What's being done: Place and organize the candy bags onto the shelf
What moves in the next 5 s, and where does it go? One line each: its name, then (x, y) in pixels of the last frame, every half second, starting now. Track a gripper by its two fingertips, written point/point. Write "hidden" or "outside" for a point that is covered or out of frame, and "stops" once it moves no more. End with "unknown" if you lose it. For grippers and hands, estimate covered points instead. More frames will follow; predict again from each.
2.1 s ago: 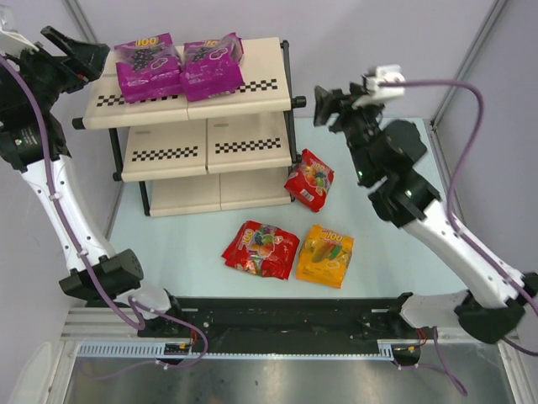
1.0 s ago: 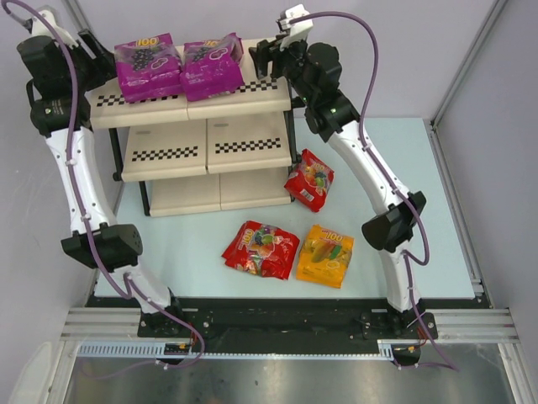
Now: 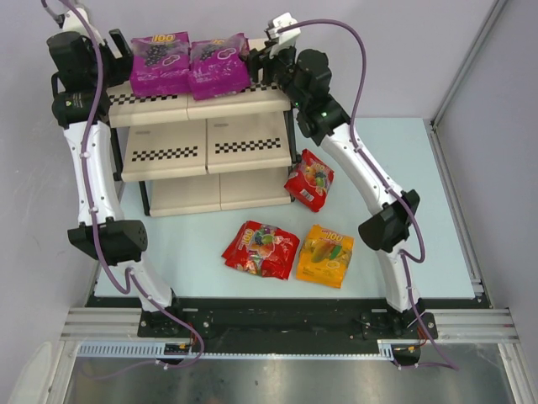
red candy bag: (261, 250) (261, 250) (261, 250) (261, 250) (261, 250) (261, 250) (261, 250) (259, 254) (261, 261) (266, 256) (260, 263)
robot's left gripper: (106, 66)/(137, 58) (80, 69)/(116, 57) (62, 84)/(101, 69) (104, 156)/(141, 146) (188, 197)/(215, 195) (208, 219)/(235, 216) (209, 222)/(235, 219) (208, 224)/(234, 221) (202, 225)/(227, 220) (207, 238)/(229, 231) (207, 245)/(229, 237)
robot's right gripper: (239, 58)/(263, 45) (243, 62)/(267, 49) (289, 43)/(318, 32) (340, 133)/(367, 128) (315, 211)/(339, 205) (282, 241)/(301, 228) (278, 239)/(293, 227) (279, 241)/(279, 241) (279, 256)/(279, 256) (283, 248)/(283, 248) (263, 277)/(280, 274)

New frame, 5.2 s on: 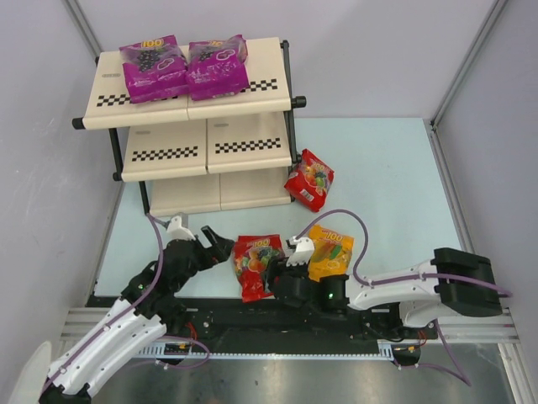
red candy bag: (259, 265) (261, 266) (261, 266) (262, 265) (263, 261) (256, 240) (239, 189) (221, 162) (202, 147) (186, 140) (180, 136)
robot's left gripper: (211, 250)/(232, 242) (228, 272)/(251, 268) (237, 282)/(260, 277) (249, 277)/(263, 274) (258, 273)/(258, 273) (249, 243)/(249, 243) (229, 196)/(229, 196) (211, 163)/(211, 163) (192, 147)/(192, 147) (176, 142)/(176, 142) (171, 134)/(171, 134)
robot's right gripper: (262, 272)/(283, 269) (277, 255)/(297, 253) (298, 246)/(319, 246) (312, 244)/(332, 245) (319, 242)/(338, 244) (322, 242)/(342, 244) (323, 244)/(343, 245) (325, 243)/(345, 245) (326, 240)/(345, 242) (323, 240)/(342, 241) (319, 240)/(337, 241)

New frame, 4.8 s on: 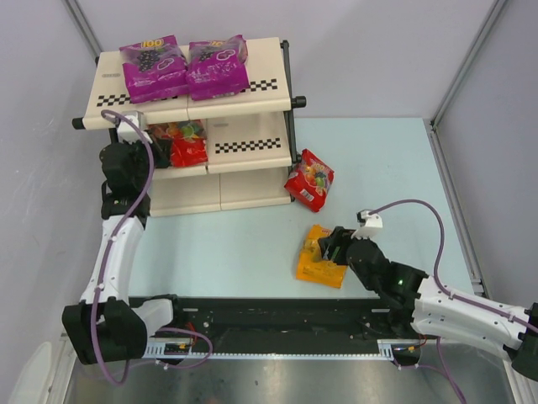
red candy bag: (309, 181) (309, 181) (309, 181) (309, 181) (309, 180) (309, 179) (319, 185) (290, 258) (263, 259) (258, 259) (232, 259)
robot's left gripper: (170, 139)/(170, 139) (168, 133)/(172, 133) (140, 133)/(164, 130) (148, 160)/(176, 156) (160, 181)/(188, 179) (162, 183)/(190, 182) (167, 190)/(194, 190) (172, 202)/(199, 206) (185, 212)/(208, 217) stops
robot's right gripper: (320, 240)/(339, 240) (319, 240)/(337, 240) (322, 235)/(340, 236) (332, 208)/(350, 215) (311, 191)/(324, 200) (312, 190)/(312, 190) (321, 188)/(321, 188) (300, 257)/(313, 250) (312, 245)/(326, 243) (257, 270)/(260, 268) (239, 268)/(243, 264)

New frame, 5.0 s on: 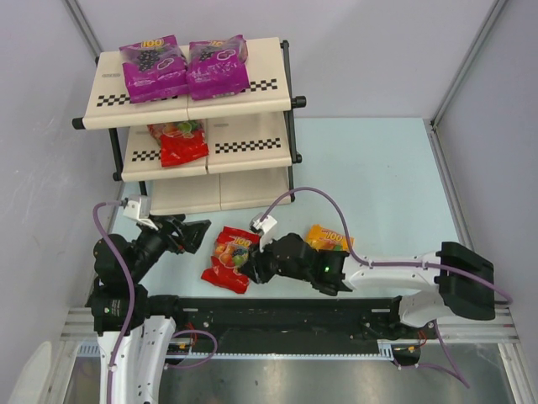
red candy bag: (232, 259) (230, 259) (231, 260) (231, 260) (231, 260) (232, 260) (238, 251) (250, 217) (246, 178) (237, 154) (230, 142)
robot's left gripper: (185, 215)/(208, 219) (184, 214)/(207, 214) (201, 215)/(225, 215) (203, 235)/(227, 230) (202, 238)/(226, 232) (201, 236)/(225, 230) (200, 237)/(223, 231) (197, 236)/(221, 229) (199, 232)/(222, 226) (204, 227)/(228, 223) (209, 222)/(233, 220)
robot's right gripper: (239, 268)/(243, 264) (225, 270)/(228, 268) (234, 258)/(245, 249) (254, 270)/(274, 265) (244, 271)/(263, 271) (237, 271)/(247, 274) (247, 266)/(247, 266) (262, 227)/(262, 227) (252, 182)/(252, 182) (238, 158)/(238, 158) (236, 145)/(236, 145)

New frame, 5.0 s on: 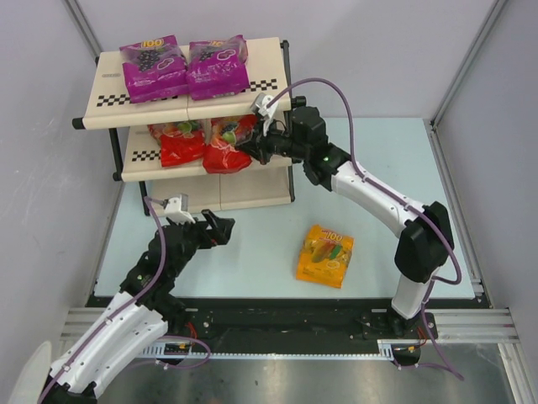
red candy bag: (230, 142) (226, 140) (229, 140) (230, 140) (230, 141) (231, 140) (232, 134) (226, 130) stops
robot's left gripper: (209, 222)/(232, 219) (211, 222)/(235, 220) (212, 223)/(236, 222) (211, 223)/(234, 222) (211, 225)/(234, 223) (211, 225)/(235, 224) (211, 225)/(235, 224) (211, 225)/(235, 224) (208, 227)/(232, 225) (212, 231)/(235, 231) (215, 233)/(238, 235)
robot's right gripper: (236, 146)/(236, 146) (231, 143)/(239, 130) (251, 138)/(267, 122) (238, 156)/(253, 142) (238, 168)/(247, 160) (248, 156)/(256, 151) (253, 148)/(261, 143) (246, 142)/(254, 137) (250, 154)/(259, 148) (311, 217)/(330, 216) (335, 255)/(352, 265)

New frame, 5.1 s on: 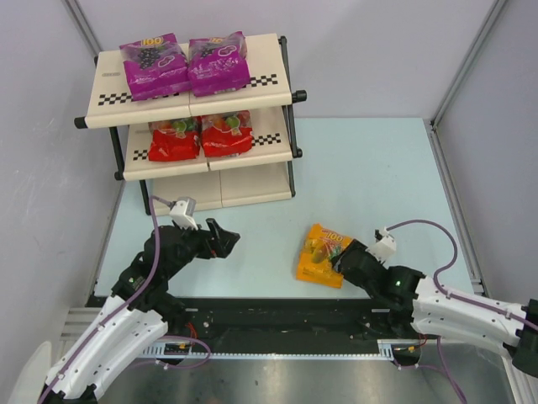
orange candy bag: (324, 257) (309, 254) (280, 253) (270, 252) (272, 252) (274, 252) (274, 252) (273, 252) (269, 252) (258, 235) (248, 218)
robot's left gripper: (215, 233)/(238, 235) (215, 233)/(238, 235) (215, 233)/(237, 235) (221, 246)/(242, 245) (232, 253)/(252, 254) (240, 264)/(259, 264) (245, 263)/(262, 264) (248, 265)/(263, 266) (258, 262)/(258, 262) (241, 240)/(241, 240) (246, 221)/(246, 221)
robot's right gripper: (334, 261)/(349, 269) (319, 258)/(319, 258) (270, 247)/(282, 246) (282, 247)/(298, 248) (289, 253)/(306, 254) (307, 237)/(324, 238) (312, 242)/(330, 243) (315, 240)/(334, 242) (319, 241)/(338, 244) (321, 240)/(341, 242) (324, 238)/(344, 240)

